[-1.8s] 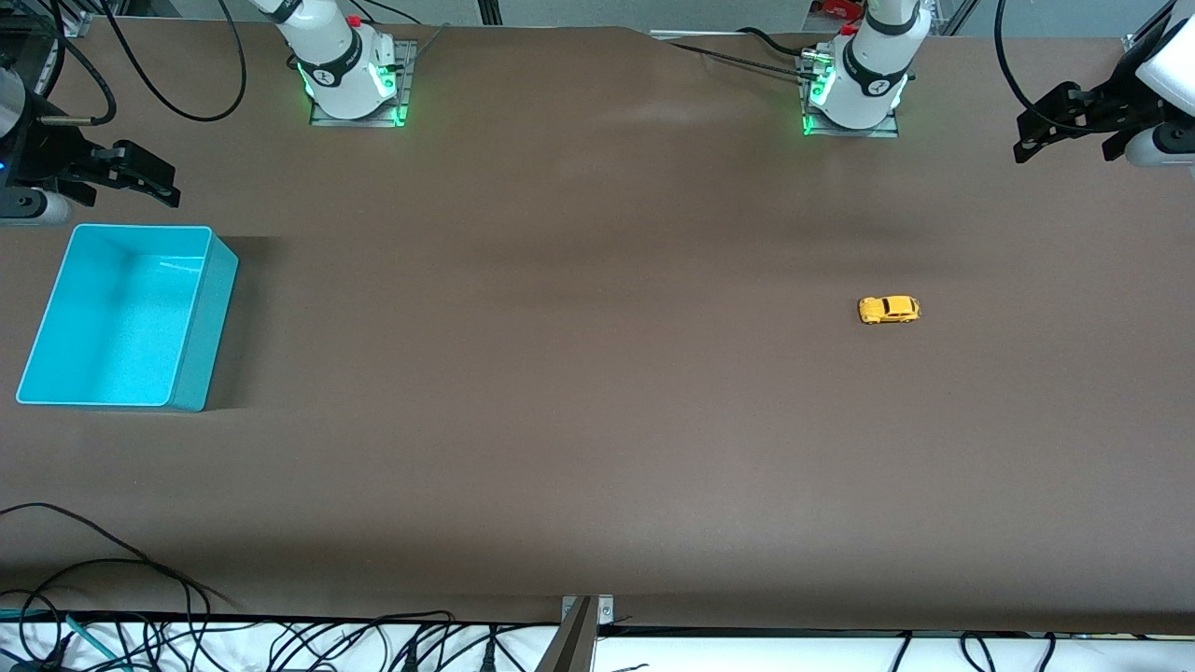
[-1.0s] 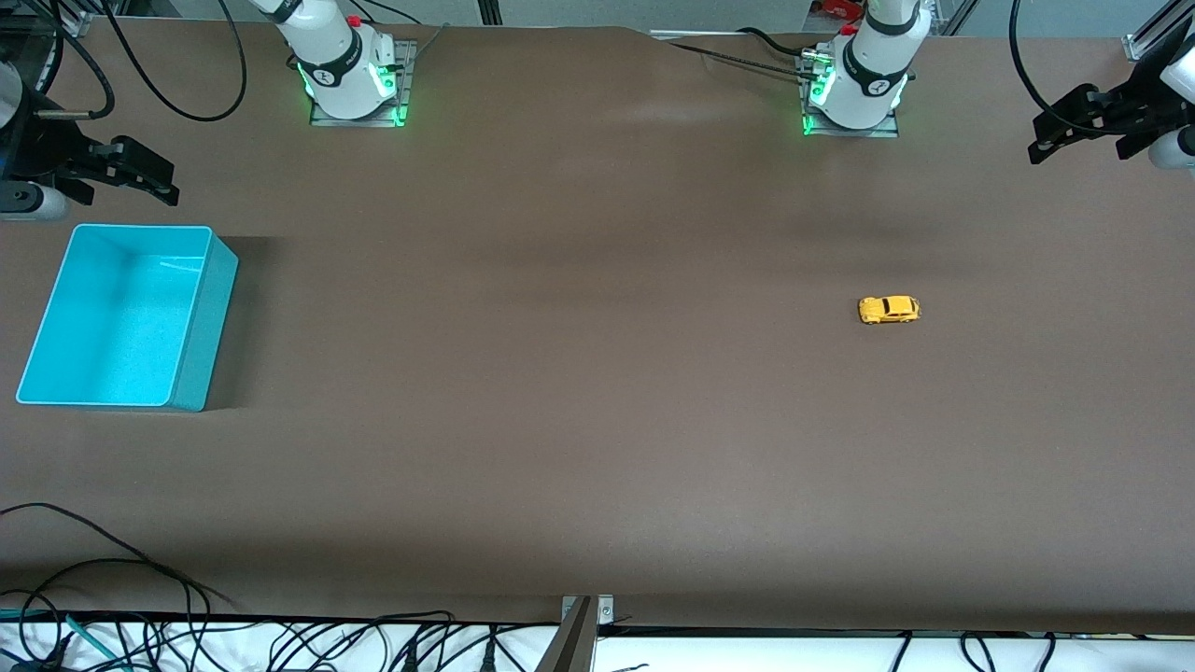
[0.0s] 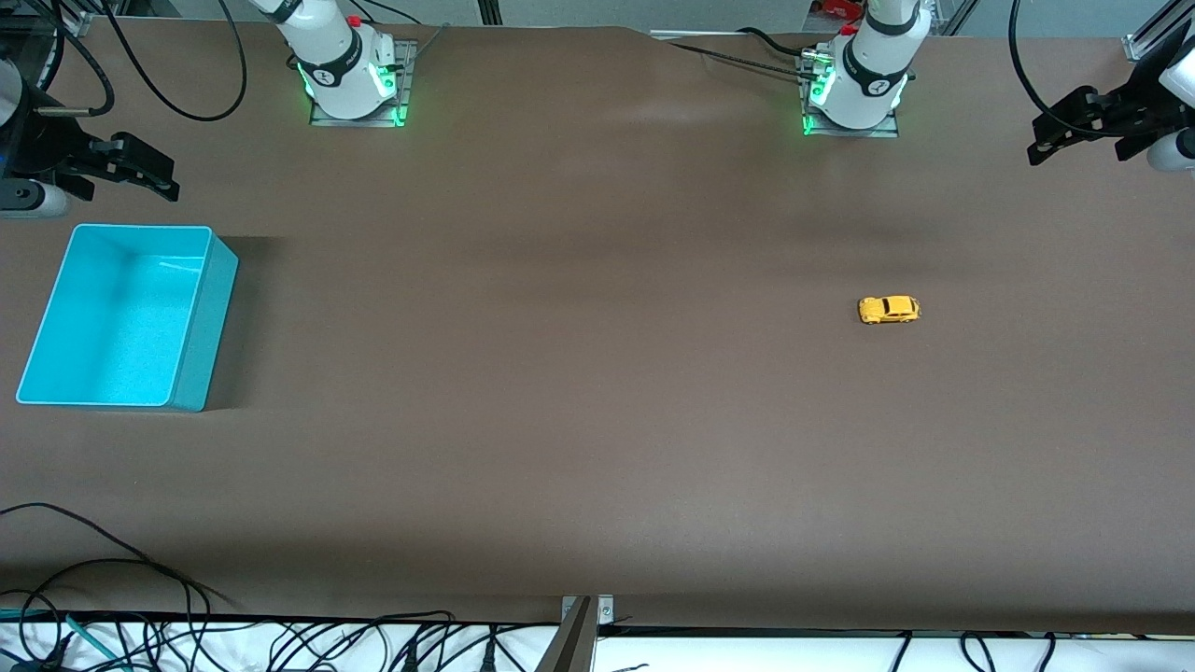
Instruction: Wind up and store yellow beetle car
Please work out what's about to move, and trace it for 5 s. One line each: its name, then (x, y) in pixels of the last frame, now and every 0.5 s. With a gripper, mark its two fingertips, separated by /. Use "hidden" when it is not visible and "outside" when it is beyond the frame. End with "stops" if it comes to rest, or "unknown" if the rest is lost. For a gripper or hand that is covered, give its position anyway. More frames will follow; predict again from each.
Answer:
robot's left gripper: (1035, 156)/(1115, 152) (1044, 158)/(1123, 152) (1044, 158)/(1123, 153) (1042, 161)/(1121, 156) (1038, 167)/(1116, 161) (1003, 215)/(1071, 209) (980, 261)/(1040, 254) (942, 292)/(995, 286) (915, 305)/(964, 309) (912, 286)/(951, 322) (904, 272)/(920, 317)

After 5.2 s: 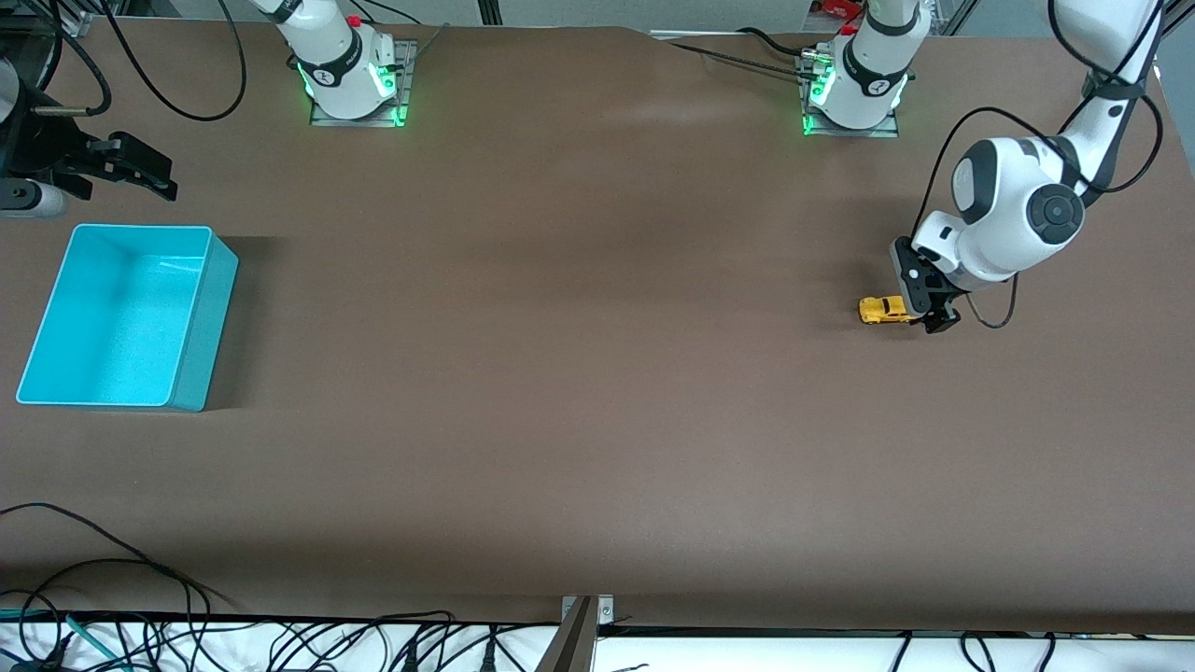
yellow beetle toy car: (889, 310) (889, 310) (889, 310) (889, 310) (900, 311) (933, 312) (974, 312) (982, 310) (889, 310) (662, 315) (401, 322)
robot's left gripper: (902, 275)/(916, 321) (891, 285)/(903, 329) (891, 295)/(896, 322) (891, 299)/(894, 320) (896, 300)/(899, 320) (930, 300)/(934, 321) (978, 300)/(982, 321) (982, 298)/(988, 325) (983, 298)/(991, 342) (987, 300)/(995, 345) (1015, 292)/(1025, 341)

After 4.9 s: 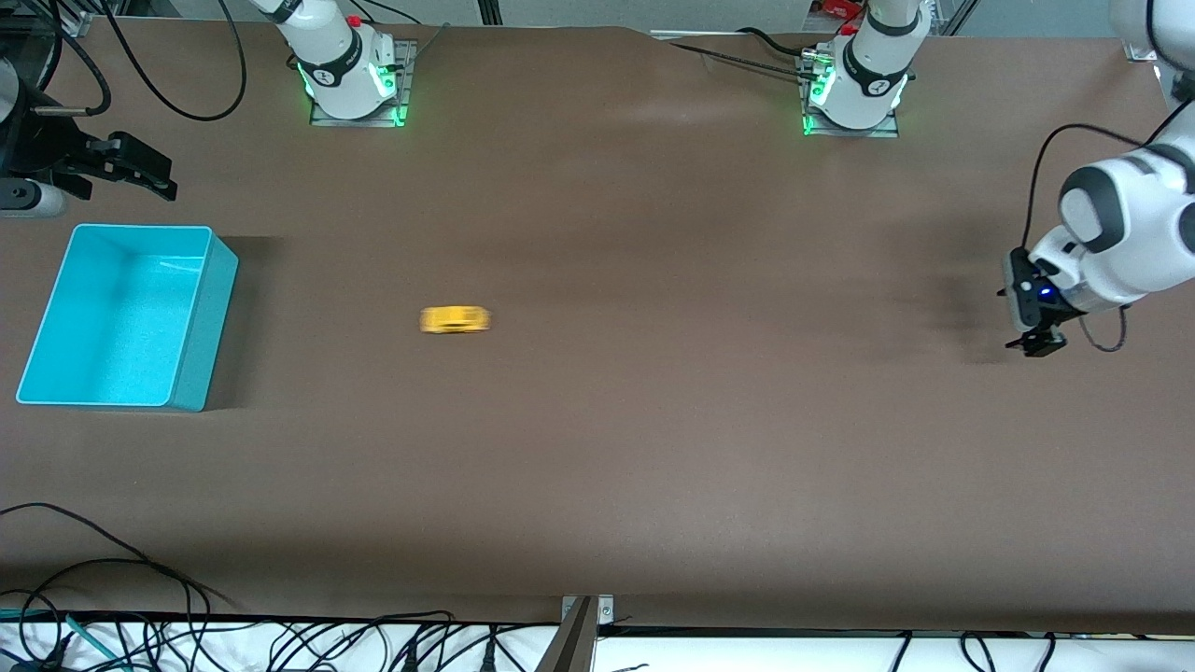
yellow beetle toy car: (456, 319) (258, 329) (261, 330) (263, 330) (263, 330) (263, 330) (263, 330) (263, 330) (263, 330) (265, 333) (247, 330)
robot's left gripper: (1002, 298)/(1010, 345) (1050, 256)/(1073, 310) (1077, 193)/(1125, 244) (1066, 153)/(1138, 178) (1051, 153)/(1135, 158) (1056, 184)/(1141, 190) (1072, 197)/(1155, 200) (1077, 193)/(1161, 193) (1079, 185)/(1162, 184) (1071, 181)/(1154, 181) (1058, 178)/(1140, 180)
robot's right gripper: (91, 193)/(169, 192) (91, 193)/(169, 192) (93, 193)/(171, 192) (117, 213)/(187, 225) (173, 258)/(226, 289) (229, 289)/(259, 332) (228, 311)/(237, 357) (249, 307)/(247, 353) (259, 318)/(256, 352) (263, 328)/(261, 350) (248, 323)/(246, 347)

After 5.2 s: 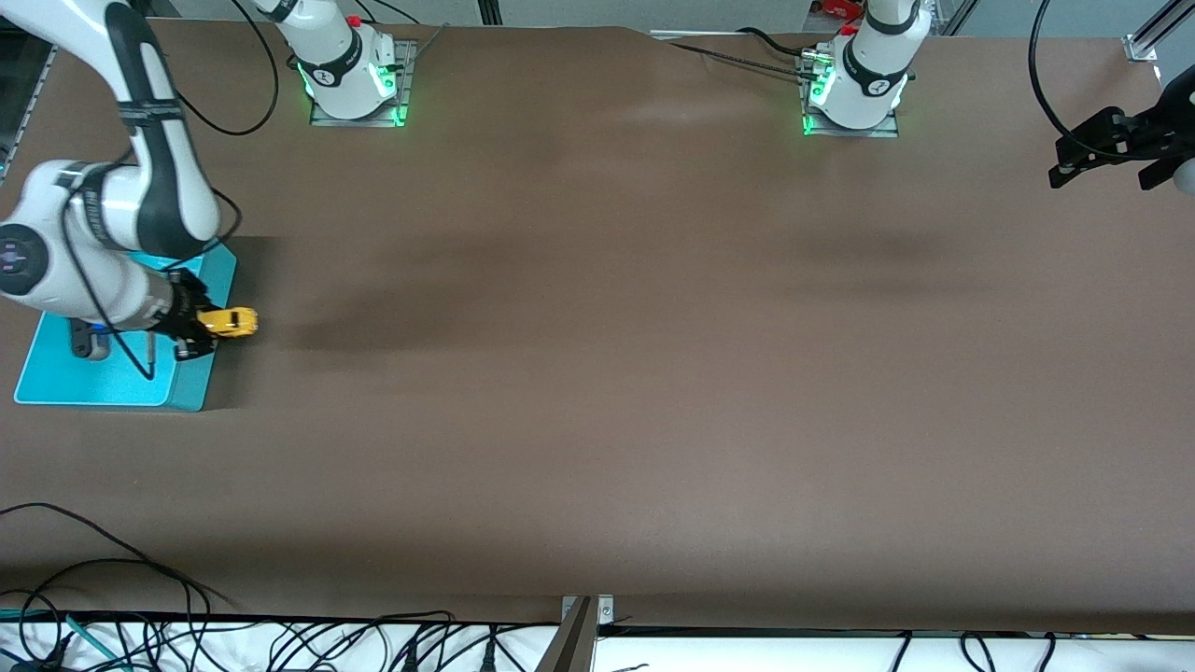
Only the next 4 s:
yellow beetle toy car: (224, 323) (160, 305) (123, 288) (141, 299) (153, 307) stops
robot's right gripper: (217, 317)/(220, 342) (141, 305)/(156, 325) (109, 292)/(132, 304) (137, 310)/(160, 319) (111, 310)/(159, 329) (77, 316)/(131, 336) (57, 316)/(119, 331) (77, 293)/(144, 301) (111, 282)/(179, 285)

